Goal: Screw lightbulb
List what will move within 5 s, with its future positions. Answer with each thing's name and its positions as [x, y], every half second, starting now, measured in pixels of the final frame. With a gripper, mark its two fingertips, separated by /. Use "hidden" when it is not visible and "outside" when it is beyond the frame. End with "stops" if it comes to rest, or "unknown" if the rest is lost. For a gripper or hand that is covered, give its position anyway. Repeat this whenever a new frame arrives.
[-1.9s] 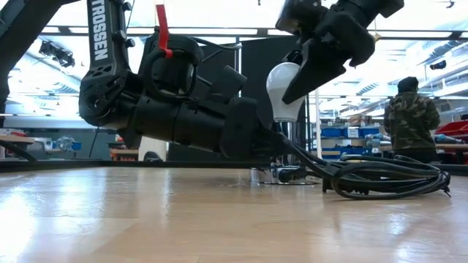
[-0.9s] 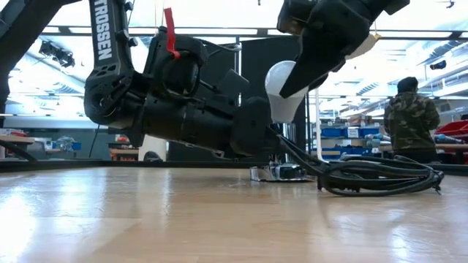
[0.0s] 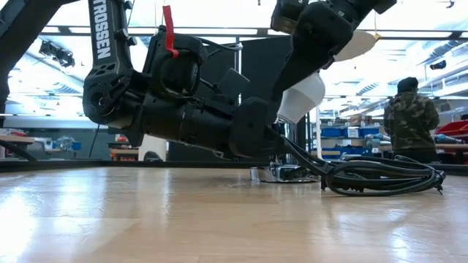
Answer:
white light bulb: [301, 98] [328, 134] [324, 158] [292, 160] [248, 160] [218, 159] [224, 159] [237, 159] [245, 159] hidden hidden
robot's left gripper: [286, 146]/[297, 144] [286, 146]/[297, 144] [286, 148]/[297, 146] [287, 149]/[298, 148] [286, 149]/[298, 148] [275, 126]/[289, 118] [233, 124]/[240, 122] [215, 140]/[220, 145] [230, 146]/[240, 154] [248, 156]/[261, 162] [264, 144]/[276, 148]
robot's right gripper: [275, 91]/[272, 99] [295, 110]/[284, 111] [299, 99]/[299, 103] [295, 130]/[299, 127] [292, 128]/[295, 130] [292, 111]/[294, 116] [294, 105]/[295, 113] [294, 103]/[294, 111] [292, 101]/[292, 109] [289, 103]/[294, 111] [283, 125]/[294, 128]

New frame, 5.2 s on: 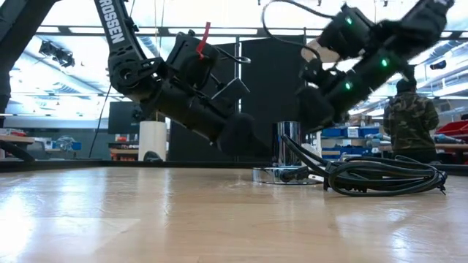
white light bulb: hidden hidden hidden hidden hidden hidden hidden [303, 134] [306, 98] [314, 68] [327, 66]
robot's left gripper: [262, 147]/[273, 152] [260, 151]/[271, 156] [257, 155]/[268, 162] [256, 157]/[267, 163] [256, 155]/[268, 161] [256, 156]/[267, 162] [255, 157]/[266, 163] [246, 159]/[252, 164] [260, 145]/[258, 138] [277, 140]/[278, 135] [295, 154]/[300, 151]
robot's right gripper: [286, 137]/[297, 137] [290, 159]/[301, 156] [287, 167]/[298, 164] [298, 174]/[309, 169] [280, 163]/[293, 159] [278, 173]/[292, 168] [281, 171]/[292, 168] [281, 155]/[288, 153] [298, 96]/[297, 101] [316, 81]/[310, 93] [326, 63]/[318, 84]

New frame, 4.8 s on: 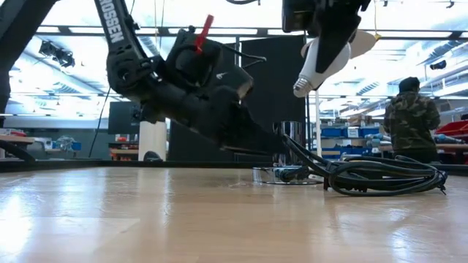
white light bulb: [324, 64] [332, 71] [339, 78] [339, 87] [325, 92] [317, 59] [320, 59] [314, 64] [301, 73] [295, 81] [293, 87]
robot's left gripper: [287, 151]/[290, 147] [298, 146]/[302, 143] [302, 130]/[307, 125] [302, 112]/[311, 105] [302, 111]/[312, 104] [301, 104]/[310, 94] [290, 120]/[300, 111] [294, 142]/[307, 138] [298, 150]/[310, 148] [301, 150]/[309, 149] [303, 149]/[310, 149]
robot's right gripper: [320, 70]/[313, 88] [344, 68]/[335, 88] [346, 85]/[338, 108] [332, 93]/[329, 114] [309, 97]/[310, 115] [304, 65]/[303, 83] [308, 63]/[306, 81] [304, 60]/[302, 78] [297, 71]/[295, 90] [287, 93]/[281, 105] [292, 92]/[275, 103]

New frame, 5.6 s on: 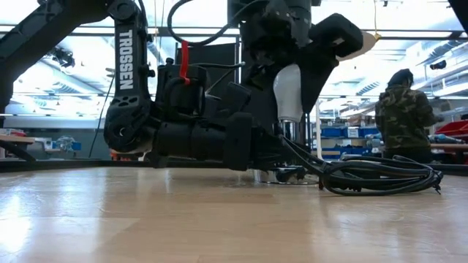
robot's right gripper: [307, 114]/[278, 122] [295, 115]/[267, 122] [278, 117]/[266, 124] [273, 119]/[276, 126] [263, 121]/[283, 127] [261, 125]/[290, 130] [258, 123]/[290, 129] [255, 114]/[286, 122] [249, 94]/[278, 108] [244, 46]/[266, 68] [280, 29]/[266, 40]

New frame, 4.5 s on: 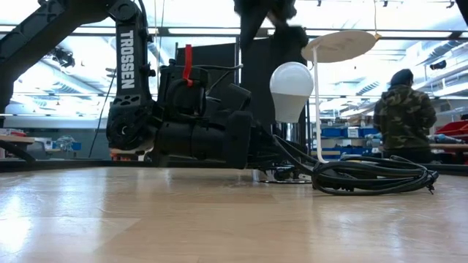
robot's right gripper: [244, 46]/[266, 68] [280, 29]/[266, 40] [304, 59]/[275, 67] [313, 60]/[267, 64] [313, 88]/[263, 86] [309, 119]/[263, 116] [298, 122]/[263, 120] [291, 116]/[264, 118] [295, 115]/[269, 117] [299, 112]/[273, 115] [300, 116]/[278, 122]

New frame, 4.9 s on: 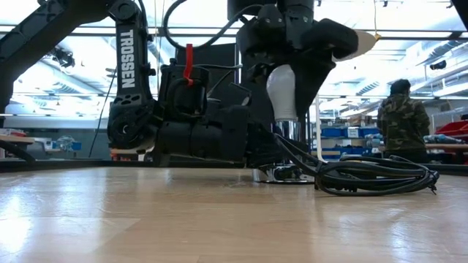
robot's right gripper: [301, 117]/[279, 122] [291, 114]/[280, 123] [272, 112]/[284, 123] [277, 114]/[300, 123] [277, 115]/[309, 122] [270, 114]/[303, 123] [272, 97]/[299, 108] [286, 97]/[280, 105] [280, 93]/[254, 99] [287, 92]/[255, 98] [291, 91]/[255, 101]

